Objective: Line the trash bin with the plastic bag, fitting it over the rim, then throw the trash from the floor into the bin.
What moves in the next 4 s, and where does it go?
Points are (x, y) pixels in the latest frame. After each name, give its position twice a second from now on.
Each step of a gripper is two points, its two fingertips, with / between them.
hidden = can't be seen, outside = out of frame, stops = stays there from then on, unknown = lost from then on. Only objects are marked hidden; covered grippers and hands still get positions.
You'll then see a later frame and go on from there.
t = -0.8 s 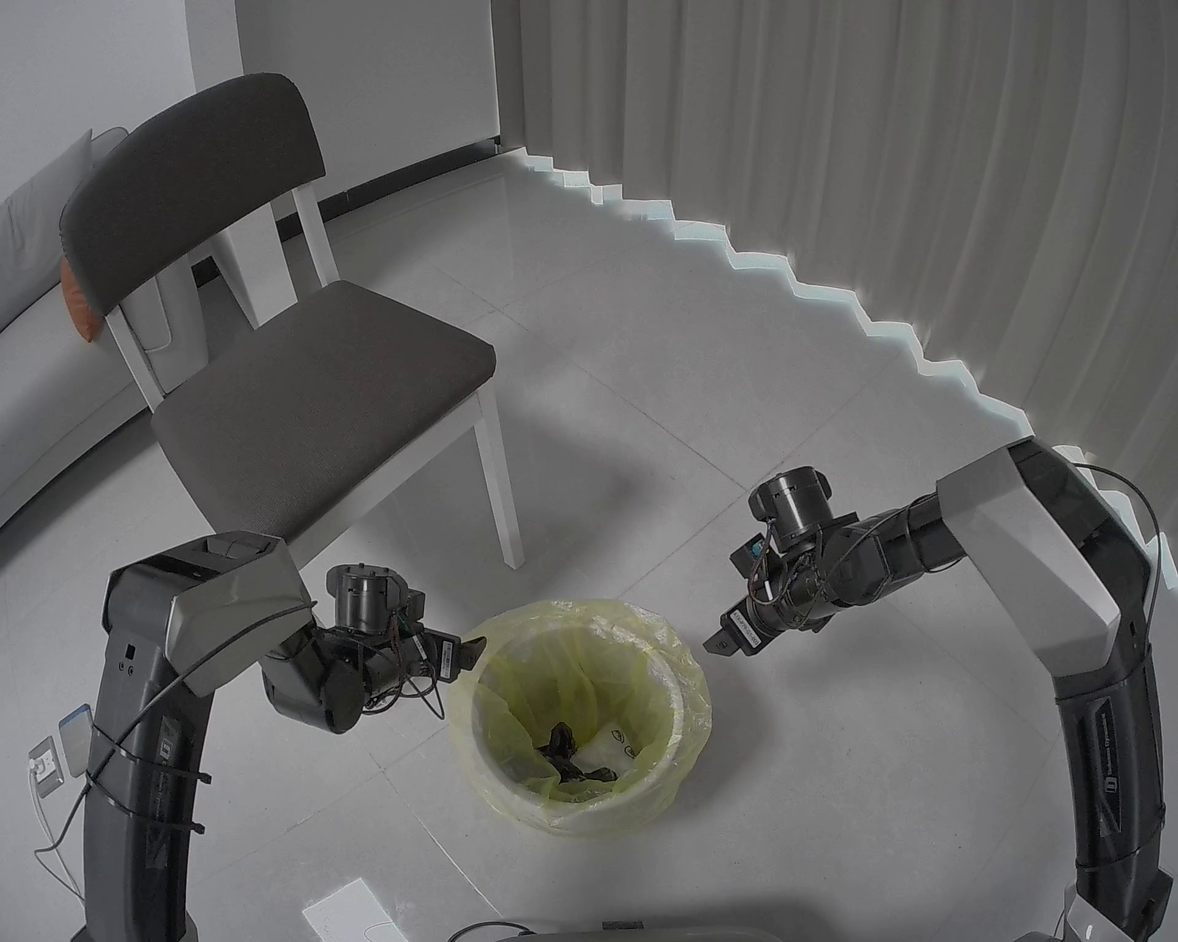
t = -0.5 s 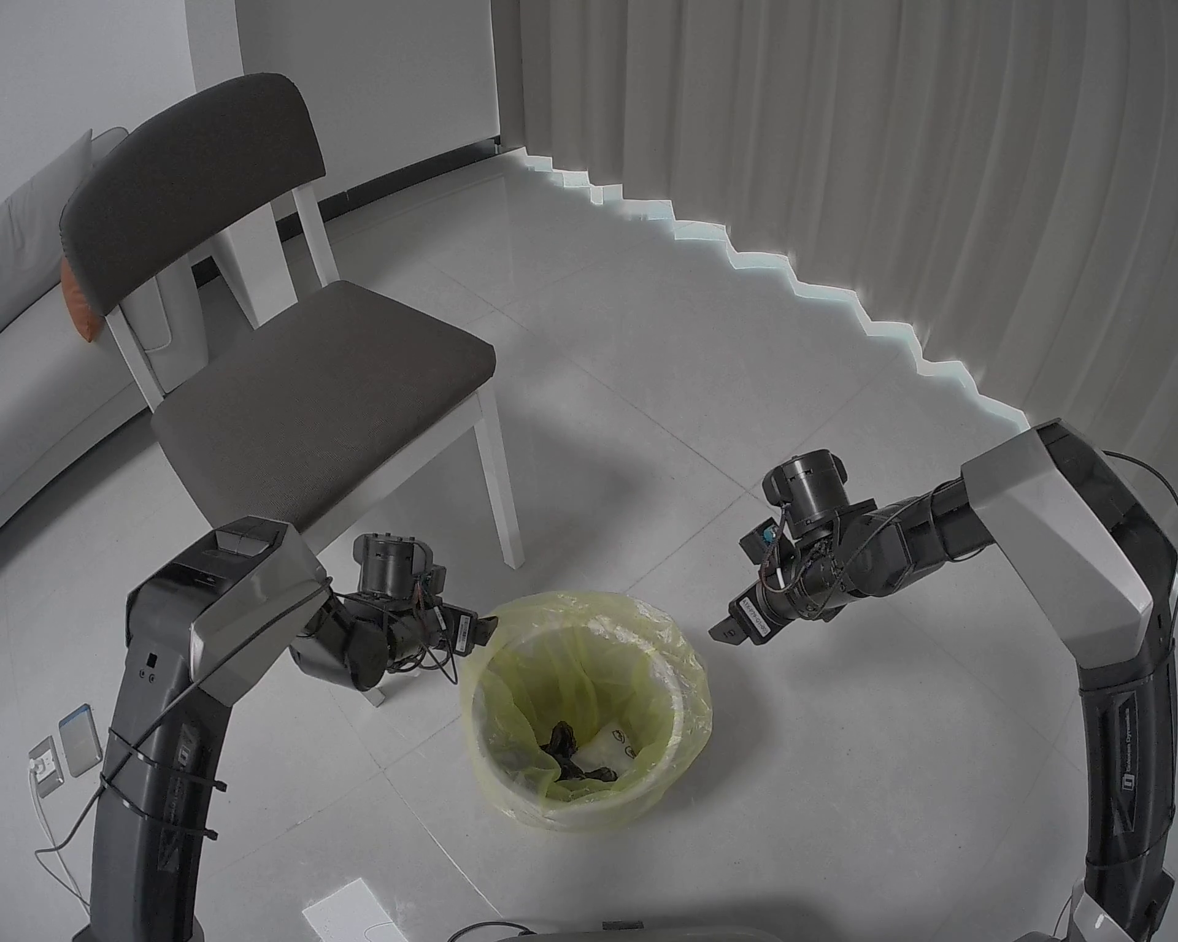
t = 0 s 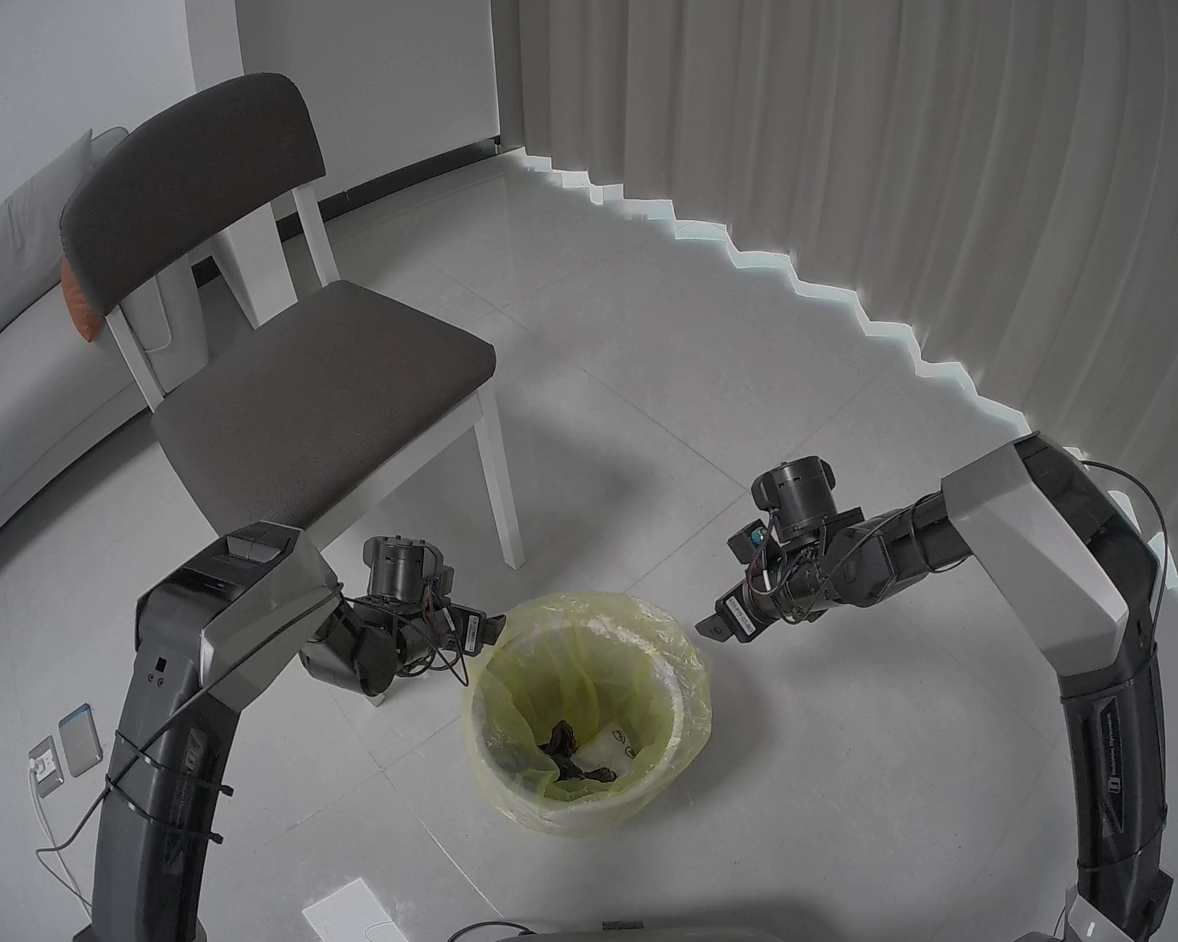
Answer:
robot's left gripper: (435, 604)/(503, 625) (424, 586)/(496, 605) (412, 569)/(486, 586) (393, 556)/(469, 571) (370, 525)/(452, 541) (291, 466)/(383, 479) (129, 477)/(208, 488) (47, 716)/(118, 767) (62, 790)/(145, 832)
robot's right gripper: (703, 626)/(764, 579) (665, 638)/(724, 595) (704, 781)/(755, 737) (706, 717)/(764, 676) (710, 540)/(780, 498) (860, 497)/(940, 451) (1100, 553)/(1158, 513) (1132, 746)/outside (1109, 792)/(1174, 737)

